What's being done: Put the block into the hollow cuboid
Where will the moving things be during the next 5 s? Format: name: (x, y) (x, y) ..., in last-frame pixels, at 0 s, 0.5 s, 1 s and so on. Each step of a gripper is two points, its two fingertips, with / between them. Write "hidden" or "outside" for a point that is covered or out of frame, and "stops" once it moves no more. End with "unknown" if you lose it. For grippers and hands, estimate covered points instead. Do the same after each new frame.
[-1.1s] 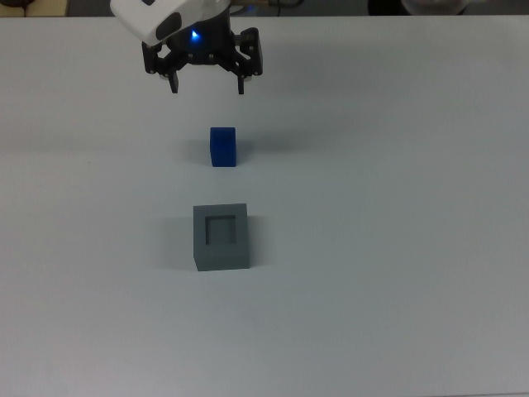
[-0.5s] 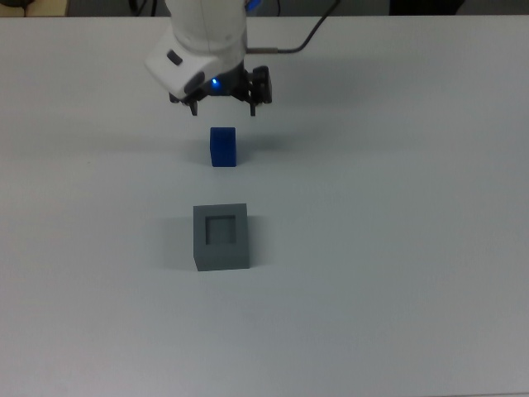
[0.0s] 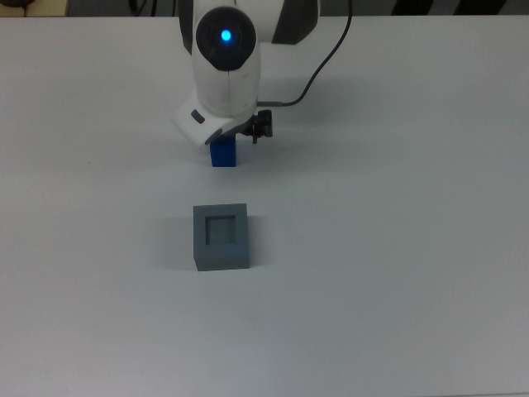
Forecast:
blue block: (223, 147) (223, 146) (221, 140) (215, 163) (216, 208) (218, 224) (219, 223) stops
gripper: (208, 138)/(254, 139) (212, 146)/(242, 147) (209, 134)/(237, 133) (200, 158)/(230, 157) (201, 204)/(231, 203) (202, 217)/(232, 216) (206, 216)/(235, 215) (200, 211)/(242, 209) (182, 166)/(239, 166) (179, 91)/(237, 91) (179, 91)/(237, 91)

